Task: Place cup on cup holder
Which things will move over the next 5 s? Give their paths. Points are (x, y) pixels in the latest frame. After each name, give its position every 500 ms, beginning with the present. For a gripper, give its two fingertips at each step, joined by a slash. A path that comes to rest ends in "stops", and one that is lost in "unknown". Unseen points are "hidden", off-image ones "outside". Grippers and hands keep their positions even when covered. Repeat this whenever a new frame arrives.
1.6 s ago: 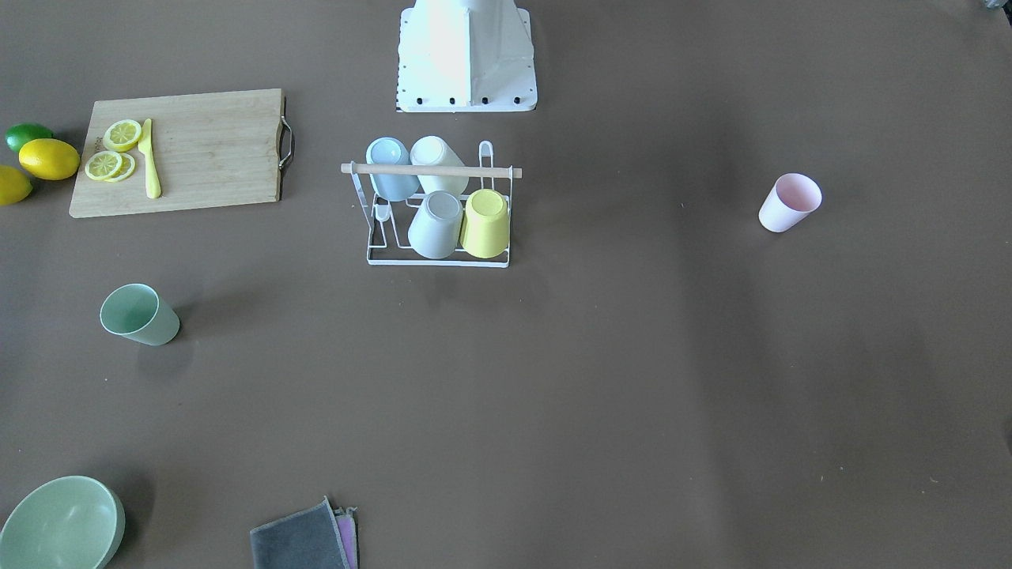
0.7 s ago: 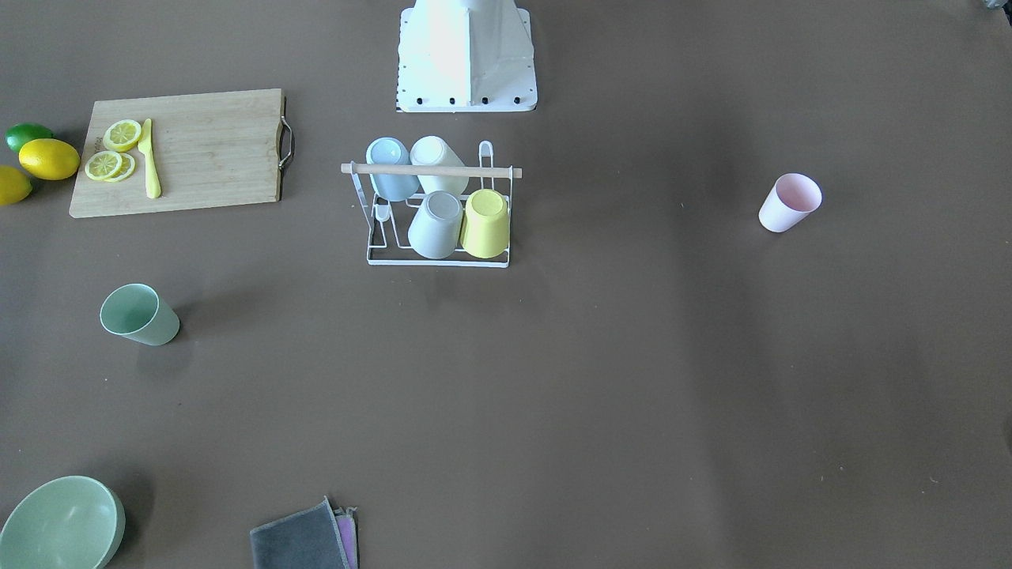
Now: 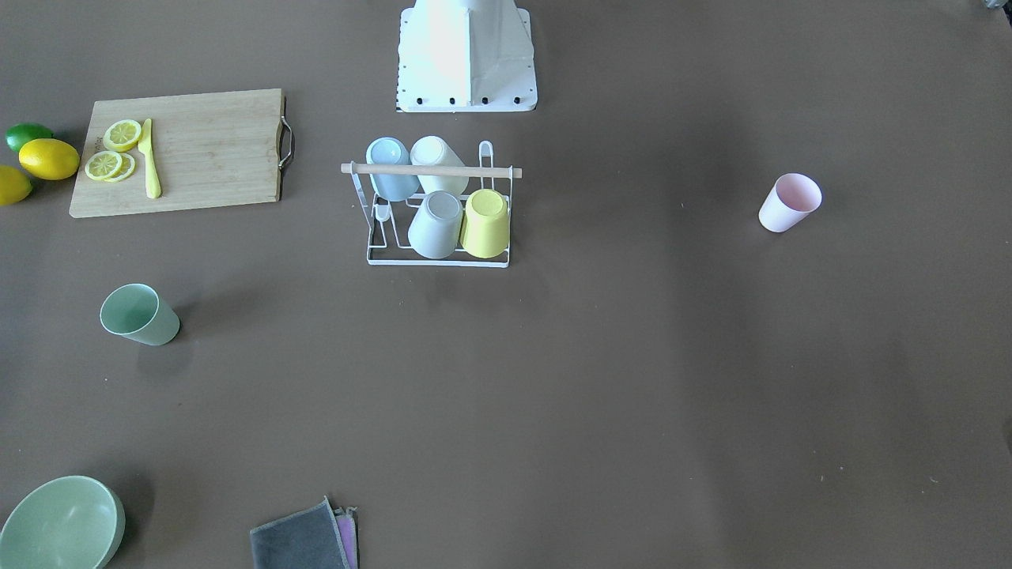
robot's left gripper: outside outside outside/(999, 222) outside/(962, 238) (983, 258)/(908, 239) (905, 249)/(839, 226) (850, 249)/(795, 219) (810, 236)/(773, 197) (790, 225)/(763, 183) (788, 218)/(762, 177) (798, 217)/(772, 176)
robot's right gripper: outside outside outside outside outside outside outside outside outside (79, 311)/(4, 341) (149, 345)/(77, 375)

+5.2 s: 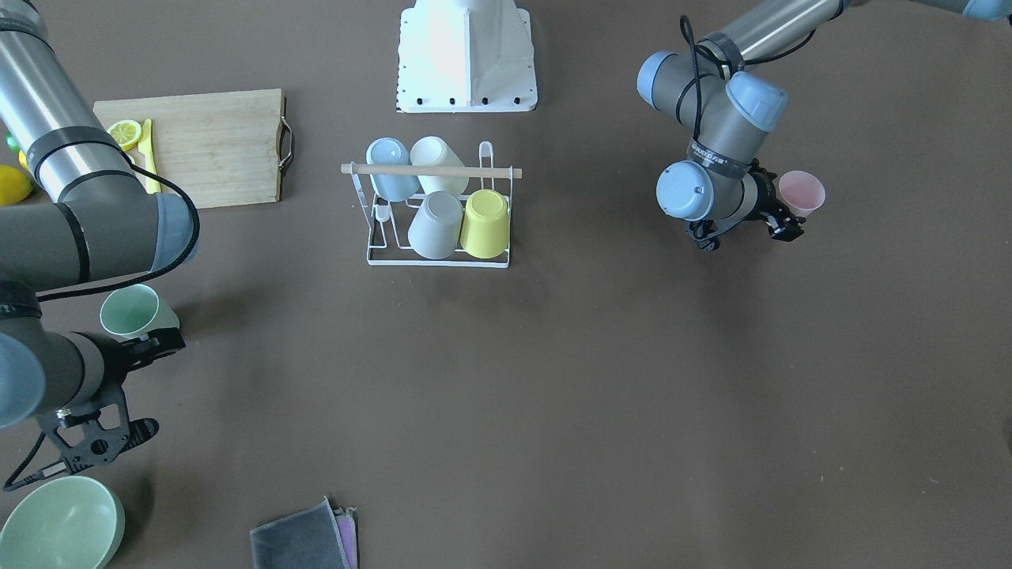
pink cup: (792, 199) (798, 196) (803, 195) (808, 194) (837, 203) (866, 211) (886, 222) (898, 234) (908, 244) (908, 253) (893, 266)
robot's left gripper: (802, 218)/(776, 177) (812, 218)/(786, 177) (819, 217)/(793, 177) (823, 216)/(798, 179) (836, 217)/(814, 188) (882, 230)/(855, 199) (909, 253)/(876, 222) (915, 267)/(878, 235) (932, 278)/(891, 247) (926, 284)/(883, 255) (913, 303)/(869, 274)
robot's right gripper: (169, 347)/(100, 377) (176, 337)/(112, 369) (179, 329)/(121, 369) (173, 311)/(116, 351) (175, 305)/(119, 345) (169, 302)/(116, 346) (166, 300)/(117, 346) (163, 297)/(119, 345) (164, 294)/(122, 342) (169, 290)/(128, 338) (172, 284)/(133, 332)

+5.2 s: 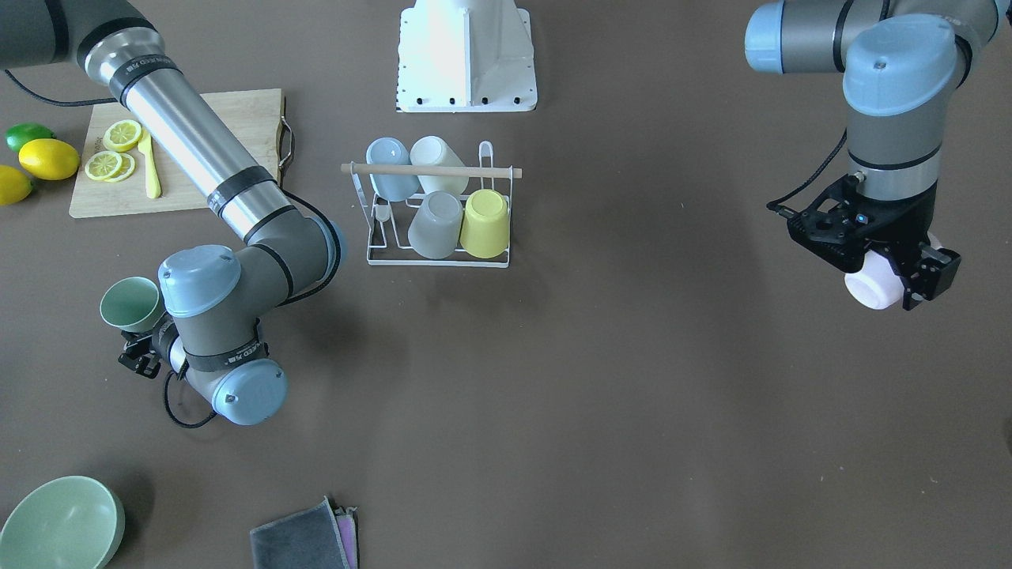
pink cup: (887, 270) (876, 277) (862, 282) (815, 273) (768, 246) (722, 213) (661, 179) (596, 144) (532, 109) (502, 100) (490, 103)
mint green cup: (138, 310) (136, 309) (133, 307) (120, 293) (144, 295) (180, 304) (215, 301) (249, 296) (283, 292) (327, 272) (359, 247)
robot's left gripper: (911, 305)/(867, 276) (903, 311)/(858, 283) (891, 321)/(843, 295) (843, 318)/(795, 294) (776, 293)/(731, 268) (728, 258)/(685, 232) (639, 175)/(607, 144) (567, 106)/(546, 72) (513, 128)/(496, 94) (482, 116)/(469, 85) (468, 127)/(457, 98)
robot's right gripper: (169, 283)/(131, 331) (159, 285)/(127, 329) (152, 285)/(125, 324) (141, 272)/(113, 313) (143, 259)/(112, 303) (190, 272)/(159, 320) (232, 281)/(202, 331) (257, 263)/(228, 317) (300, 264)/(271, 317) (352, 260)/(323, 312) (387, 223)/(364, 272)

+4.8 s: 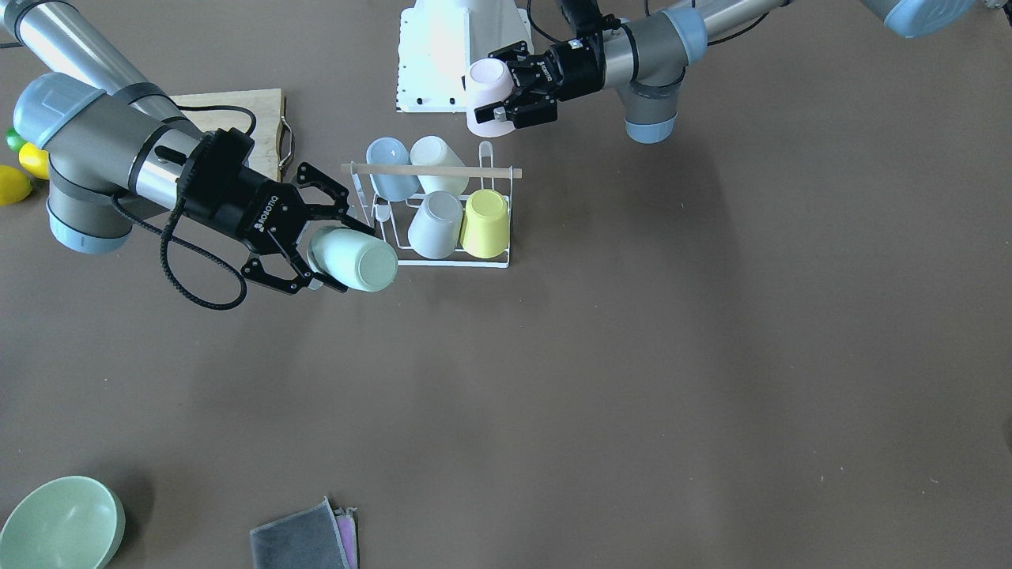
pink cup: (490, 98) (489, 108) (488, 118) (482, 126) (482, 126) (482, 125) (485, 138) (488, 154) stops
mint green cup: (353, 259) (366, 233) (379, 206) (389, 182) (388, 178) (386, 175) (381, 174) (375, 175) (372, 183) (371, 196) (369, 209)
robot's left gripper: (473, 120)/(461, 90) (469, 132)/(456, 103) (473, 141)/(458, 113) (467, 150)/(453, 122) (464, 150)/(450, 122) (466, 149)/(451, 121) (478, 155)/(457, 117) (481, 156)/(458, 118) (518, 150)/(488, 113) (570, 193)/(532, 159) (637, 273)/(590, 242)
robot's right gripper: (375, 240)/(349, 290) (387, 212)/(367, 258) (398, 190)/(378, 231) (406, 166)/(389, 205) (410, 160)/(396, 198) (403, 157)/(389, 195) (400, 160)/(386, 198) (393, 161)/(378, 199) (382, 159)/(367, 196) (369, 147)/(348, 197) (331, 150)/(311, 201)

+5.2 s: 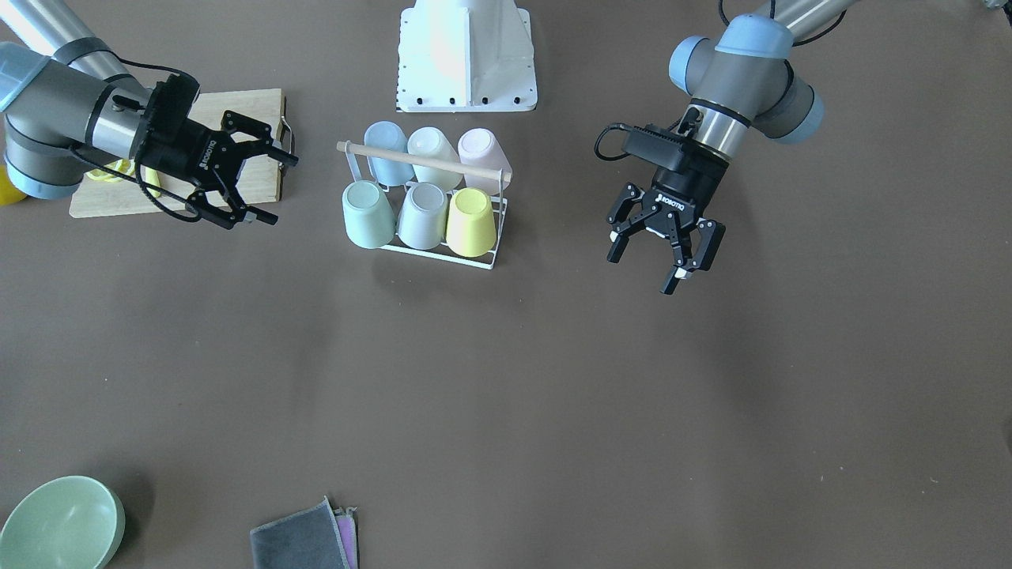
robot's left gripper: (661, 295)/(612, 265) (727, 327)/(676, 301) (788, 321)/(732, 299) (832, 319)/(771, 299) (859, 306)/(791, 290) (913, 277)/(843, 265) (989, 233)/(926, 231) outside outside outside outside
robot's right gripper: (300, 166)/(281, 219) (196, 221)/(161, 276) (79, 264)/(22, 306) outside outside outside outside outside outside stops

